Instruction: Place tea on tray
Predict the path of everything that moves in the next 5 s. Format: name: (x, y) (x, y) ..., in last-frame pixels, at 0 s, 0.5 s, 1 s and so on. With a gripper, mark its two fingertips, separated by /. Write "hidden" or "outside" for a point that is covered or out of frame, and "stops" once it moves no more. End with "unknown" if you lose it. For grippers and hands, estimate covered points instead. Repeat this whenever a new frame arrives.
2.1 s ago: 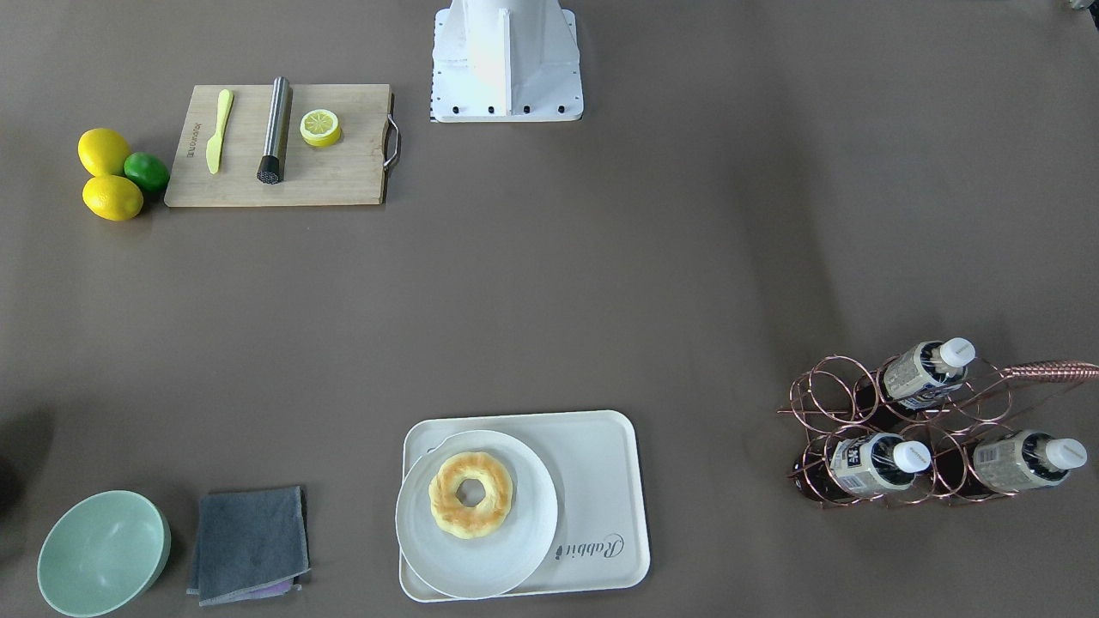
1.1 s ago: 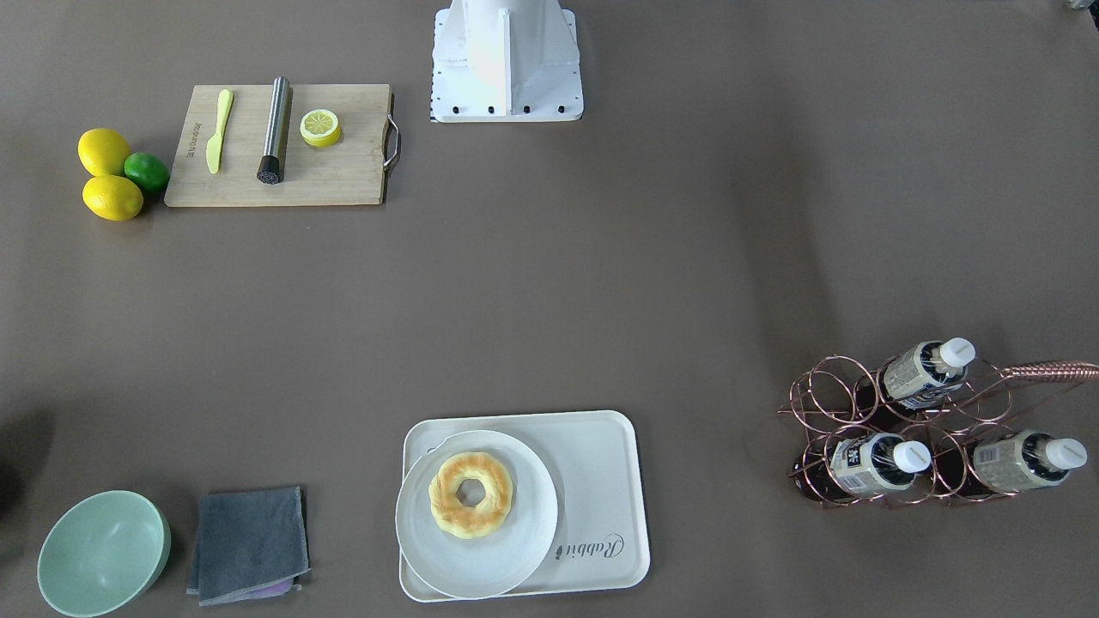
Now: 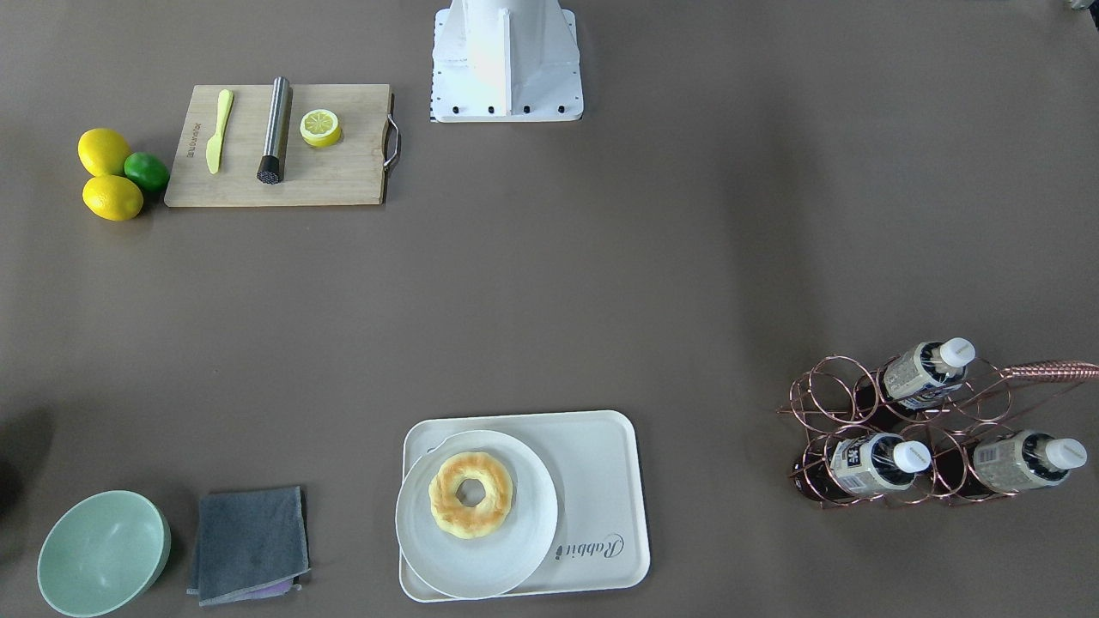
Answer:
robot's left gripper: outside outside outside outside (1093, 300)/(1018, 284) (1042, 323)/(969, 308) (1007, 340)/(934, 333) (1018, 349)/(948, 345) (999, 351)/(937, 346) (979, 354)/(925, 349) (974, 359)/(926, 355)
robot's right gripper: outside outside outside outside (1, 274)/outside (118, 287)/(35, 315) (129, 288)/(47, 316) stops

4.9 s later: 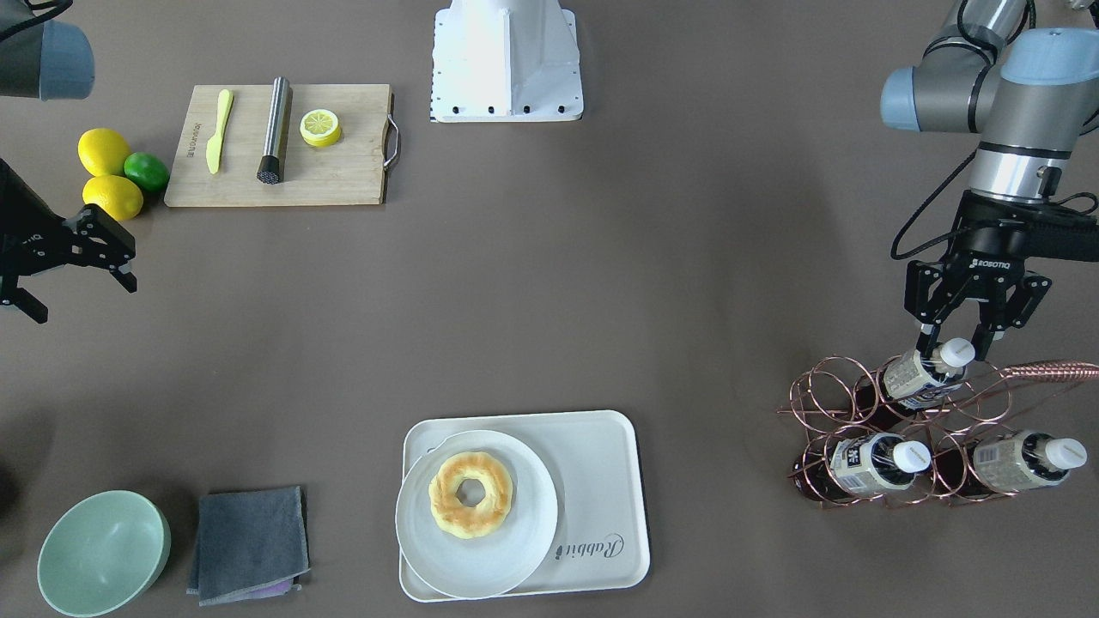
tea bottle with white cap: (912, 381) (929, 375) (947, 369) (961, 360) (928, 303) (860, 257) (666, 247) (586, 245) (537, 245) stops
robot's left gripper: (975, 358)/(926, 353) (968, 364)/(930, 360) (984, 361)/(955, 358) (1052, 335)/(1020, 329) (1089, 258)/(1055, 251) (940, 228)/(907, 219) (709, 219)/(678, 212) (593, 218)/(565, 213) (547, 211)/(520, 207) stops
robot's right gripper: (132, 289)/(49, 317) (132, 289)/(50, 318) (132, 288)/(49, 317) (132, 288)/(49, 317) (132, 287)/(49, 316) (145, 286)/(61, 318) (193, 282)/(110, 321) (207, 279)/(125, 320) stops

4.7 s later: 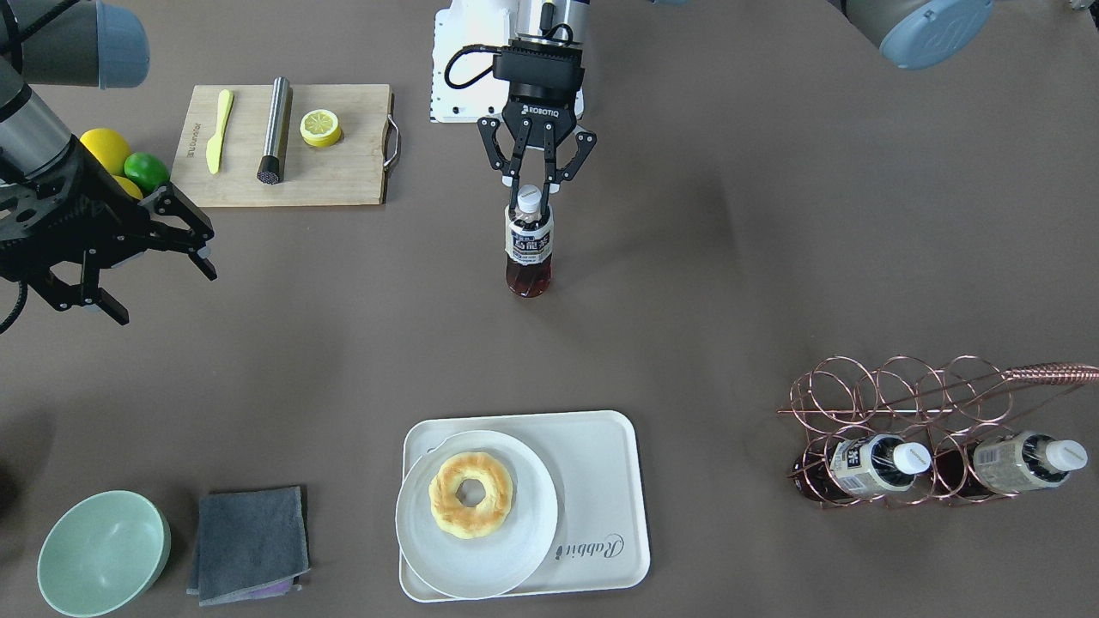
tea bottle with white cap: (529, 244) (532, 246) (536, 247) (539, 249) (539, 249) (539, 249) (539, 249) (539, 249) (539, 249) (541, 252) (547, 277)
robot's left gripper: (540, 211)/(514, 207) (543, 212)/(516, 208) (555, 206)/(506, 197) (615, 194)/(540, 176) (810, 216)/(732, 197) (1040, 218)/(960, 202) outside/(1037, 212) outside/(1045, 211) outside/(1045, 211) outside/(1045, 211) outside/(1064, 207)
robot's right gripper: (211, 277)/(130, 318) (213, 277)/(133, 318) (215, 276)/(135, 318) (244, 271)/(165, 313) (393, 245)/(318, 285) (516, 196)/(446, 232) (565, 179)/(499, 204) (570, 201)/(510, 222) (571, 215)/(529, 231) (565, 216)/(542, 225) (562, 239)/(535, 249)

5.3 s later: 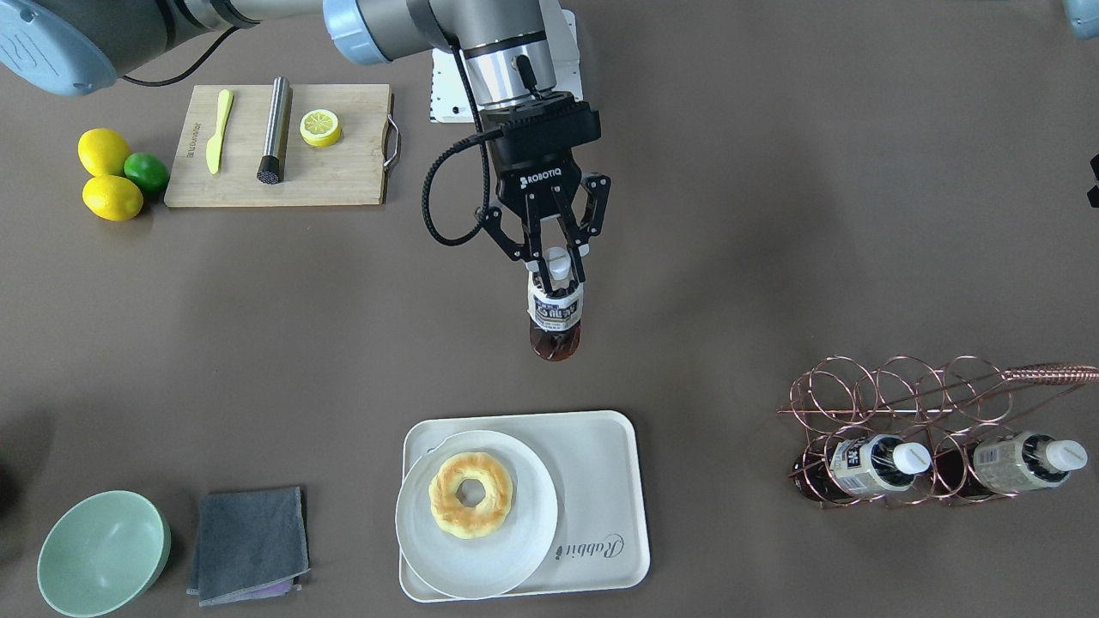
tea bottle with white cap: (555, 309) (588, 386) (607, 449) (604, 459) (601, 469) stops
robot's left gripper: outside/(1097, 200) outside outside outside outside outside outside outside outside stops
robot's right gripper: (579, 285)/(552, 294) (622, 375)/(593, 383) (639, 450)/(611, 458) (634, 473)/(606, 481) (660, 460)/(601, 477) (653, 422)/(566, 450) (413, 397)/(323, 413) (126, 337)/(40, 342) outside outside outside

